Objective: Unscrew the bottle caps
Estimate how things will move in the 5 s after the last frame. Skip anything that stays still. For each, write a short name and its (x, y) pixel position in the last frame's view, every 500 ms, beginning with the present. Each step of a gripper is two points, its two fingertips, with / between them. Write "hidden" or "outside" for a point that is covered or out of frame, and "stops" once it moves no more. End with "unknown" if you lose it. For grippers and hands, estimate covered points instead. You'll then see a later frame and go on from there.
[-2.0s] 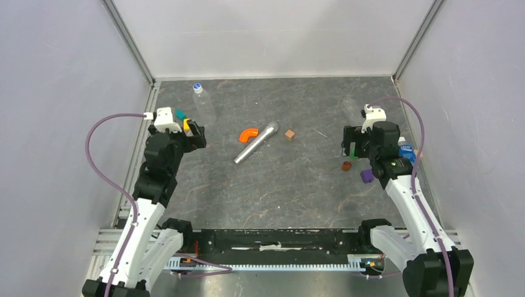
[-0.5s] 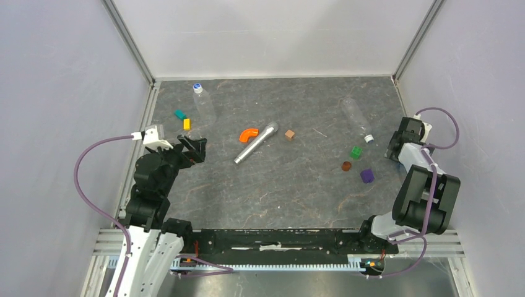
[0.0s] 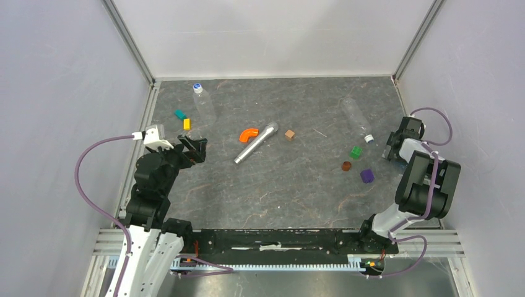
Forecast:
clear bottle with blue label: (406, 161) (394, 158) (390, 141) (349, 146) (305, 163) (296, 163) (293, 163) (286, 163) (270, 162) (253, 160) (237, 159)
silver microphone: (257, 142) (257, 142) (257, 142) (257, 142) (257, 142) (257, 142) (257, 142) (256, 141) (255, 136) (254, 131) (252, 127)
orange curved piece: (248, 135) (248, 135) (248, 135) (248, 135) (248, 135) (248, 135) (248, 135) (247, 133) (246, 129) (245, 124) (243, 119)
robot's left gripper: (184, 144)/(205, 139) (185, 144)/(205, 139) (186, 144)/(207, 139) (191, 143)/(210, 138) (249, 161)/(261, 166) (271, 180)/(283, 186) (286, 178)/(296, 185) (288, 178)/(292, 180) (251, 169)/(258, 171) (213, 166)/(222, 165) (208, 169)/(217, 169)
robot's right gripper: (393, 159)/(413, 166) (384, 156)/(398, 161) (383, 138)/(396, 143) (345, 136)/(354, 138) (293, 170)/(298, 168) (289, 163)/(292, 163) (284, 165)/(287, 165) (282, 167)/(285, 166) (280, 167)/(288, 166) (254, 162)/(264, 160) (237, 141)/(248, 140)

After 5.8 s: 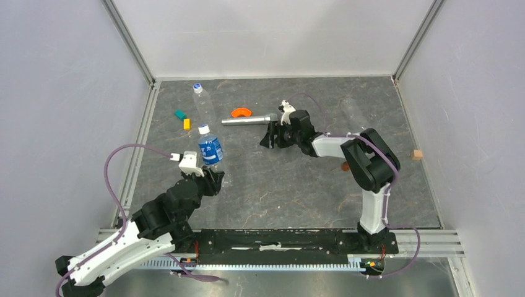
clear bottle with blue label: (212, 157) (228, 159) (241, 165) (259, 174) (284, 190) (287, 191) (287, 193) (287, 195) (285, 197) stops
robot's left gripper: (213, 171)/(222, 171) (224, 173)/(234, 175) (236, 177)/(246, 181) (246, 182)/(255, 187) (273, 198)/(278, 206) (278, 199)/(282, 207) (274, 195)/(280, 205) (259, 176)/(274, 191) (267, 182)/(278, 199) (291, 191)/(294, 206) (290, 198)/(292, 204)
robot's right gripper: (262, 142)/(275, 140) (279, 130)/(292, 130) (304, 141)/(320, 139) (331, 157)/(351, 157) (307, 163)/(318, 158) (301, 168)/(304, 163) (298, 170)/(300, 168) (296, 172)/(298, 170) (297, 176)/(297, 173) stops

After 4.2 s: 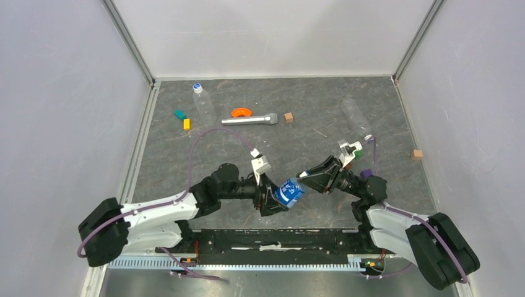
clear bottle with blue label: (284, 198) (285, 197) (279, 194) (267, 192) (263, 194) stops
robot's left gripper: (282, 192)/(288, 208) (289, 194)/(293, 208) (284, 194)/(289, 202) (261, 187)/(267, 197) (261, 186)/(266, 198) (261, 185)/(265, 197) (262, 182)/(270, 200) (265, 184)/(272, 198) (263, 187)/(269, 203) (264, 188)/(268, 203) (266, 183)/(271, 199)
robot's right gripper: (297, 178)/(297, 174) (299, 179)/(299, 175) (296, 180)/(298, 171) (294, 170)/(301, 166) (288, 180)/(291, 178) (287, 182)/(288, 181) (287, 183)/(288, 181) (288, 183)/(289, 181) (289, 188)/(291, 180) (288, 188)/(290, 184) (287, 188)/(288, 186)

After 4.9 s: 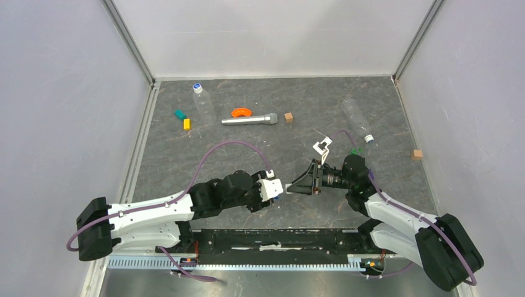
clear bottle with blue label: (261, 197) (261, 197) (262, 197) (263, 197) (263, 198) (263, 197) (263, 195) (263, 191) (259, 185) (256, 181) (255, 180)
robot's left gripper: (266, 184)/(271, 199) (266, 183)/(271, 198) (268, 185)/(272, 201) (270, 186)/(274, 202) (271, 188)/(274, 204) (271, 190)/(274, 206) (272, 193)/(273, 208) (270, 187)/(273, 202) (262, 175)/(269, 190) (258, 169)/(265, 185) (258, 171)/(264, 186)
robot's right gripper: (287, 189)/(288, 186) (288, 188)/(288, 186) (290, 191)/(291, 185) (292, 193)/(292, 185) (293, 195)/(293, 189) (293, 197)/(293, 191) (293, 196)/(293, 191) (295, 191)/(296, 186) (290, 170)/(298, 156) (282, 177)/(286, 171) (281, 174)/(283, 171)

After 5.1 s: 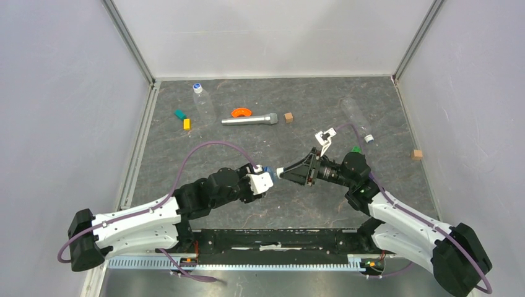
clear bottle with blue label: (254, 180) (255, 182) (261, 187) (264, 184) (270, 181) (272, 179) (273, 177) stops
robot's left gripper: (258, 171)/(265, 187) (259, 173)/(265, 188) (266, 180)/(269, 196) (265, 174)/(273, 187) (272, 172)/(281, 183) (275, 172)/(285, 182) (276, 171)/(286, 180) (280, 171)/(286, 180) (283, 173)/(285, 183) (276, 167)/(286, 177) (274, 166)/(286, 176)
robot's right gripper: (280, 174)/(283, 171) (280, 176)/(281, 173) (284, 185)/(284, 177) (293, 162)/(301, 148) (286, 152)/(292, 146) (281, 148)/(284, 147) (280, 146)/(282, 145) (281, 147)/(282, 144) (284, 154)/(284, 146) (282, 151)/(287, 143) (280, 147)/(284, 143)

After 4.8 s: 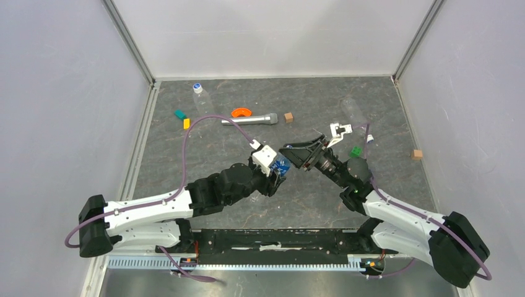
robot's left gripper: (274, 166)/(285, 176) (275, 166)/(287, 177) (277, 167)/(286, 177) (288, 180)/(287, 191) (274, 162)/(283, 172) (273, 166)/(284, 177) (273, 165)/(284, 175) (274, 164)/(286, 175) (274, 164)/(287, 174) (279, 164)/(287, 174) (289, 170)/(286, 180)
robot's right gripper: (280, 148)/(284, 144) (282, 144)/(284, 142) (281, 147)/(283, 144) (282, 160)/(282, 154) (293, 147)/(298, 136) (285, 146)/(290, 141) (285, 144)/(289, 140) (283, 144)/(286, 141) (284, 143)/(286, 141) (285, 143)/(287, 141) (286, 150)/(286, 144)

